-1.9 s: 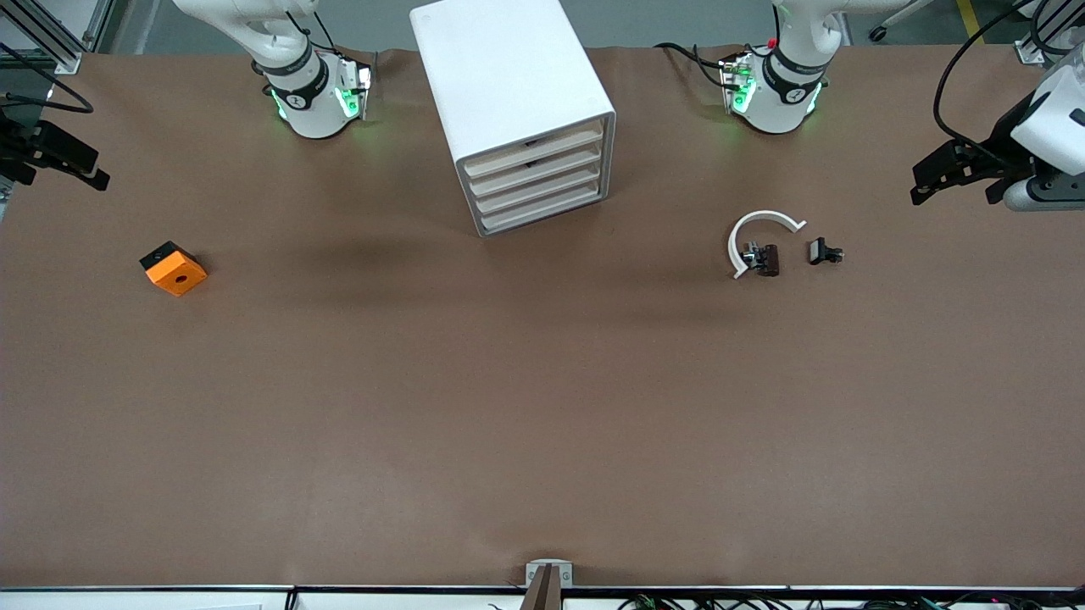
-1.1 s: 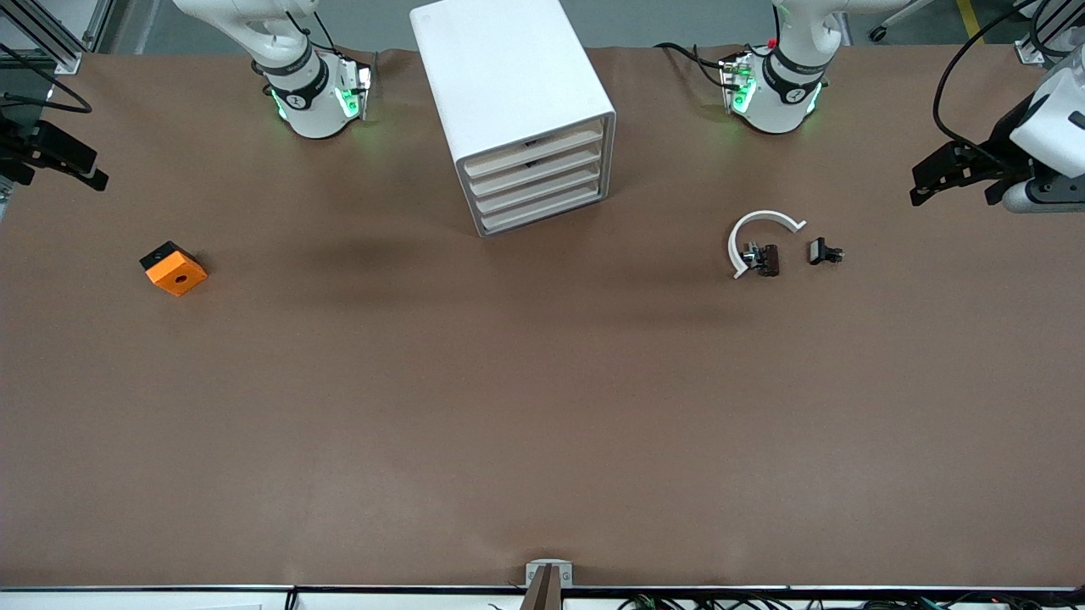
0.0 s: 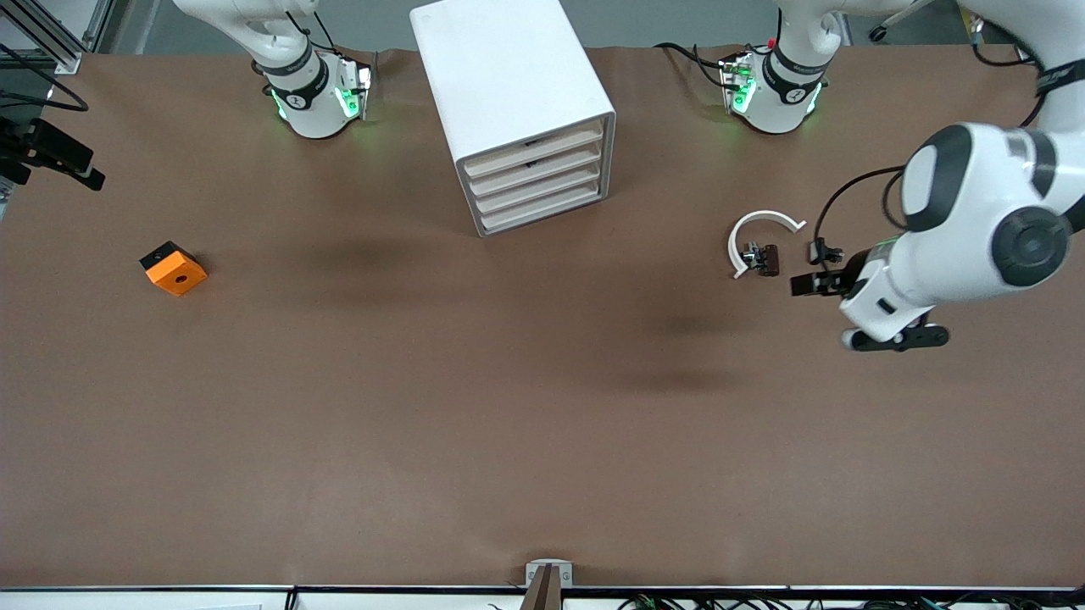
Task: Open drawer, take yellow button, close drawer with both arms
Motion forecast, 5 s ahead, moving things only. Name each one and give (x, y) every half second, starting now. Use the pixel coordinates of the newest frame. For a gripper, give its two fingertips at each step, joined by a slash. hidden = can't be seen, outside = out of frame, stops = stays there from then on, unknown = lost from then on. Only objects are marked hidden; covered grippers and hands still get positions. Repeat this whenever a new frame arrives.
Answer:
robot's left gripper: (797, 287)/(852, 282) (727, 309)/(778, 295) (663, 307)/(702, 276) (633, 305)/(656, 261) (612, 264)/(622, 219) (604, 223)/(610, 184) (594, 188)/(598, 162) (585, 173)/(588, 152) (582, 143)/(585, 125) (583, 131)/(584, 125) (583, 131)/(584, 126)
robot's right gripper: (30, 178)/(99, 184) (18, 177)/(90, 184) (23, 177)/(94, 184) (26, 177)/(96, 183) (35, 187)/(104, 193) (65, 218)/(128, 225) (69, 235)/(130, 242) (71, 239)/(132, 247) (133, 232)/(190, 252) (247, 209)/(298, 239) (361, 184)/(403, 221)

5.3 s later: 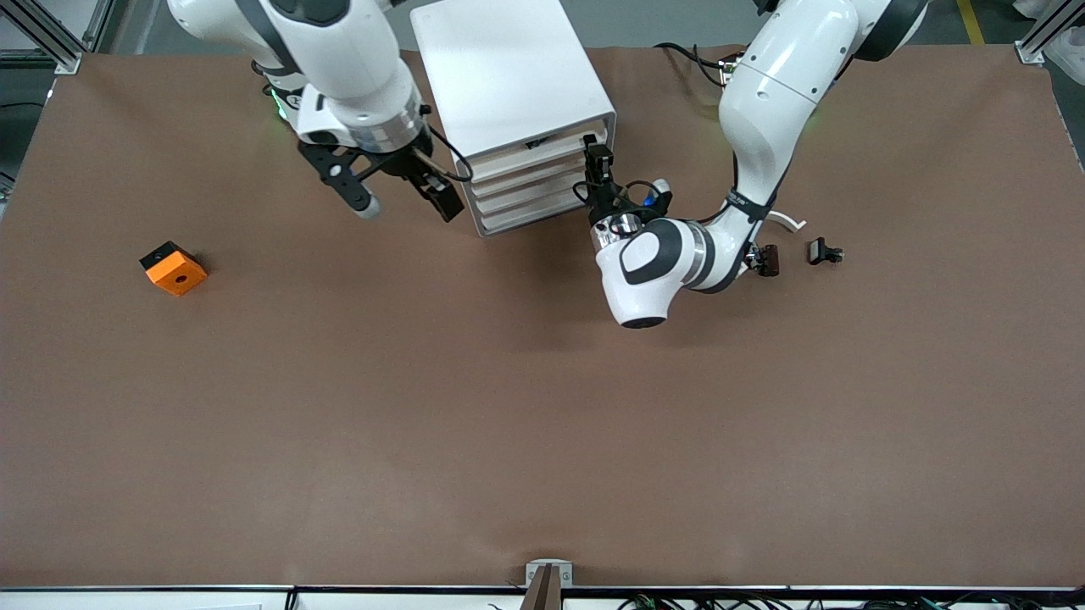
white top drawer: (534, 144) (538, 155) (541, 165) (544, 175) stops
robot's left gripper: (586, 136)/(587, 131) (602, 164)/(603, 159) (614, 184)/(615, 178) (617, 193)/(620, 182) (626, 225)/(640, 188) (633, 243)/(662, 203) (640, 294)/(675, 259) (631, 332)/(669, 300) (626, 341)/(666, 312) (607, 331)/(652, 304) (589, 321)/(636, 299)
robot's right gripper: (410, 177)/(449, 215) (462, 173)/(500, 211) (502, 168)/(542, 203) (535, 165)/(575, 197) (542, 173)/(581, 204) (539, 175)/(576, 207) (529, 170)/(566, 204) (530, 172)/(567, 205) (531, 172)/(567, 204) (536, 177)/(563, 201) (542, 184)/(559, 198)

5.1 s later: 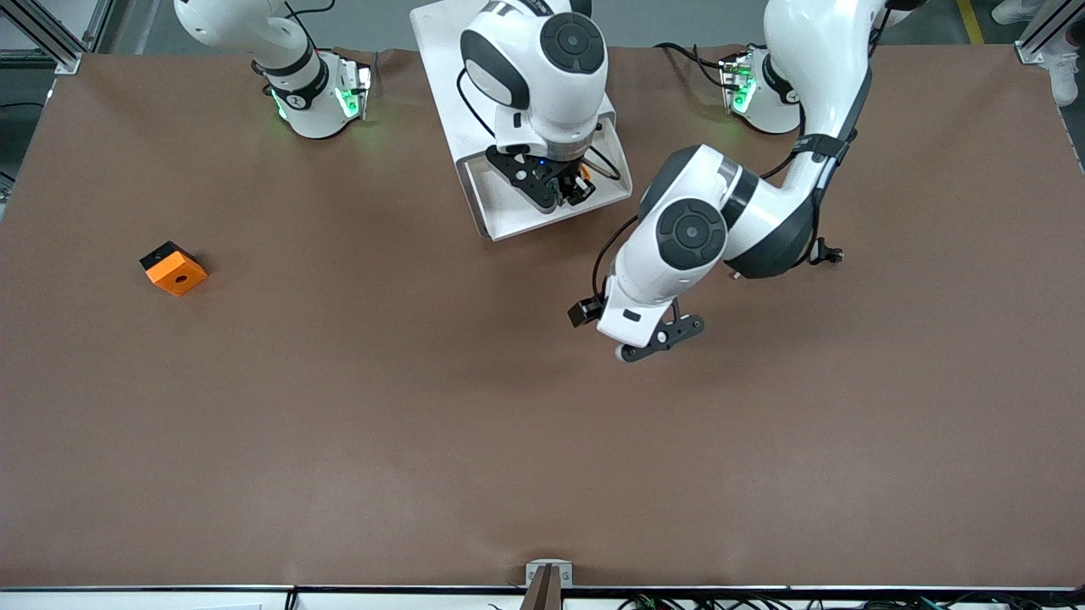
white top drawer: (544, 175) (544, 175) (544, 175) (544, 175) (543, 170) (540, 161) (534, 145) stops
yellow push button with dark base: (576, 173) (500, 199) (381, 244) (257, 317) (205, 349) (180, 370) (188, 373) stops
robot's left gripper: (584, 316)/(631, 295) (577, 301)/(624, 281) (555, 279)/(603, 261) (538, 261)/(586, 244) (520, 239)/(567, 223) (508, 220)/(554, 203) (500, 200)/(544, 181) (492, 189)/(535, 166) (491, 185)/(532, 161) (497, 203)/(538, 176) (539, 246)/(584, 221)
robot's right gripper: (543, 185)/(560, 200) (486, 195)/(508, 206) (354, 267)/(379, 276) (229, 344)/(253, 349) (162, 383)/(184, 383) (163, 390)/(184, 389) (170, 391)/(191, 390) (148, 386)/(192, 384) (109, 369)/(160, 367) (57, 324)/(114, 322) (32, 274)/(93, 279)

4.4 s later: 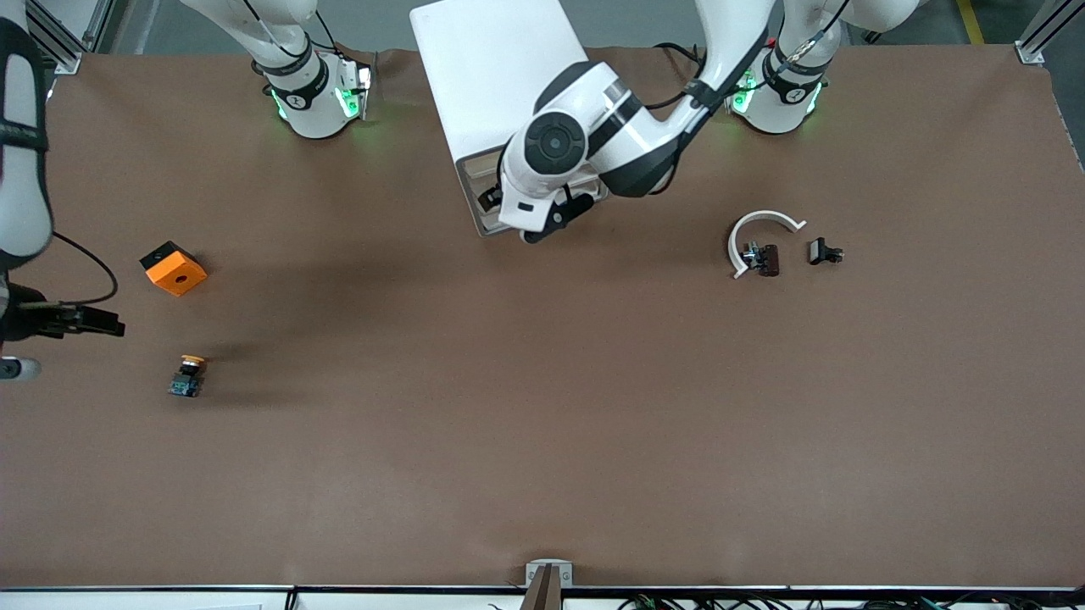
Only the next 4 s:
robot's left gripper: (494, 195)/(534, 169) (531, 242)/(574, 215) (609, 267)/(660, 250) (742, 285)/(798, 277) (851, 272)/(910, 272) (915, 233)/(978, 238) (926, 221)/(992, 226) (938, 213)/(1012, 219) (930, 207)/(1005, 212)
robot's right gripper: (63, 333)/(119, 331) (32, 278)/(91, 282) (11, 260)/(77, 265) (10, 241)/(79, 245) (2, 211)/(72, 215) (14, 203)/(85, 206) outside/(67, 193) stops

